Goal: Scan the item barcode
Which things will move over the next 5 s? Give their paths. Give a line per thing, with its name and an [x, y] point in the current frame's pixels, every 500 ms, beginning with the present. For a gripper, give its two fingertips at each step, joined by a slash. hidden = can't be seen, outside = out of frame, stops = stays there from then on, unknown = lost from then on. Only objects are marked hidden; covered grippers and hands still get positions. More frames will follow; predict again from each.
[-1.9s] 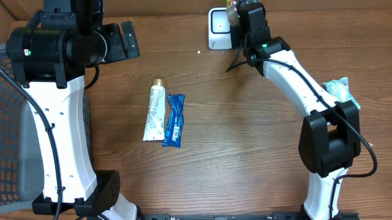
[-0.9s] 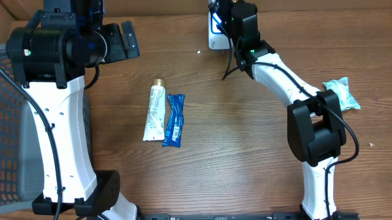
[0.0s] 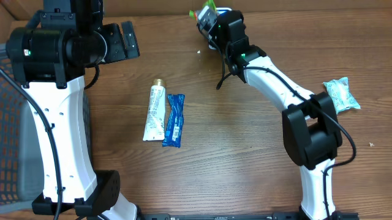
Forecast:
green and red snack bag: [209, 12] [217, 55] [302, 62] [331, 69] [325, 74] stops
blue wrapped snack bar: [175, 120] [175, 120] [175, 120] [175, 120] [175, 120] [175, 120] [175, 120] [175, 121] [175, 121] [203, 111] [235, 111]
robot's right gripper: [219, 22]/[219, 21] [232, 58]/[232, 58] [338, 59]/[338, 59] [344, 70]/[348, 79] [342, 50]/[349, 66] [222, 62]/[240, 67] [175, 92]/[193, 91] [174, 98]/[188, 98] [177, 101]/[180, 101] [206, 91]/[209, 92] [249, 92]/[260, 96]

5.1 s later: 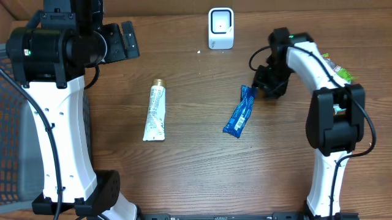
blue wrapped snack bar: [241, 112] [241, 112] [241, 112] [238, 108] [235, 104] [233, 102] [232, 103] [229, 105] [230, 106] [234, 105] [239, 103]
robot's right gripper: [252, 92]/[264, 97] [254, 110]/[266, 112] [248, 129]/[257, 128] [221, 123]/[229, 122] [226, 88]/[248, 87] [249, 88]/[269, 91] [242, 93]/[257, 96] [245, 100]/[249, 101] [245, 85]/[264, 83] [236, 110]/[251, 99] [246, 105]/[251, 102]

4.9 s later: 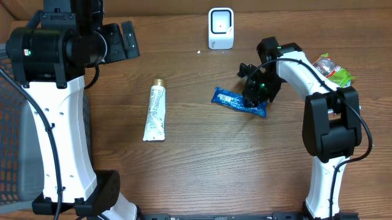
blue wrapped snack bar: [239, 103] [236, 105] [234, 88] [233, 63] [234, 54] [241, 60] [251, 79] [252, 86] [250, 92] stops
robot's right gripper: [245, 106]/[255, 99] [242, 107]/[242, 107] [239, 90]/[239, 90] [245, 69]/[245, 69] [248, 65]/[248, 65] [246, 65]/[246, 65] [257, 81]/[257, 81] [247, 89]/[255, 89] [250, 76]/[268, 77] [249, 77]/[257, 78] [248, 84]/[255, 86]

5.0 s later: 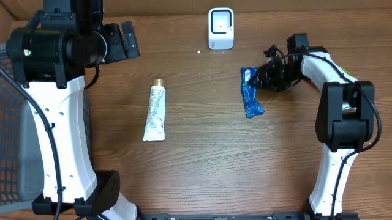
blue wrapped snack bar: [250, 92] [248, 93] [245, 74] [243, 27] [242, 17] [237, 14] [236, 8] [236, 14] [237, 19] [238, 20] hidden
robot's right gripper: [248, 84]/[255, 86] [243, 87]/[249, 88] [246, 91]/[246, 91] [255, 37]/[255, 37] [246, 5]/[246, 5] [233, 11]/[233, 11] [233, 5]/[233, 4] [235, 13]/[235, 12] [236, 16]/[236, 16] [236, 20]/[236, 19] [245, 46]/[245, 46]

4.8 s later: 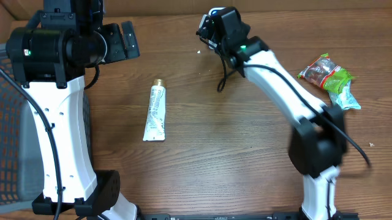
white tube with gold cap: [156, 111] [156, 111] [156, 111] [156, 111] [156, 111] [156, 111] [161, 111] [174, 109] [183, 108] stops
robot's right gripper: [230, 34]/[230, 34] [289, 68]/[289, 68] [299, 74]/[315, 74] [274, 53]/[299, 54] [183, 59]/[204, 56] [152, 87]/[177, 80] [152, 99]/[168, 95] [171, 98]/[178, 98] [197, 91]/[210, 95] [190, 72]/[202, 75] [193, 75]/[205, 83]

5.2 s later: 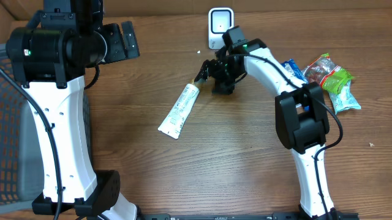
white tube with gold cap: [181, 109] [178, 111] [177, 114] [184, 114] [186, 114] [184, 113] [187, 114] [205, 119] [223, 125] [227, 126] [227, 126]
robot's right gripper: [195, 83]/[211, 92] [176, 104]/[191, 109] [172, 112]/[184, 115] [184, 105]/[197, 104] [191, 102]/[206, 105] [181, 113]/[195, 117] [186, 113]/[189, 114] [205, 111]/[206, 110] [206, 95]/[206, 95] [220, 114]/[236, 100] [226, 124]/[238, 113]

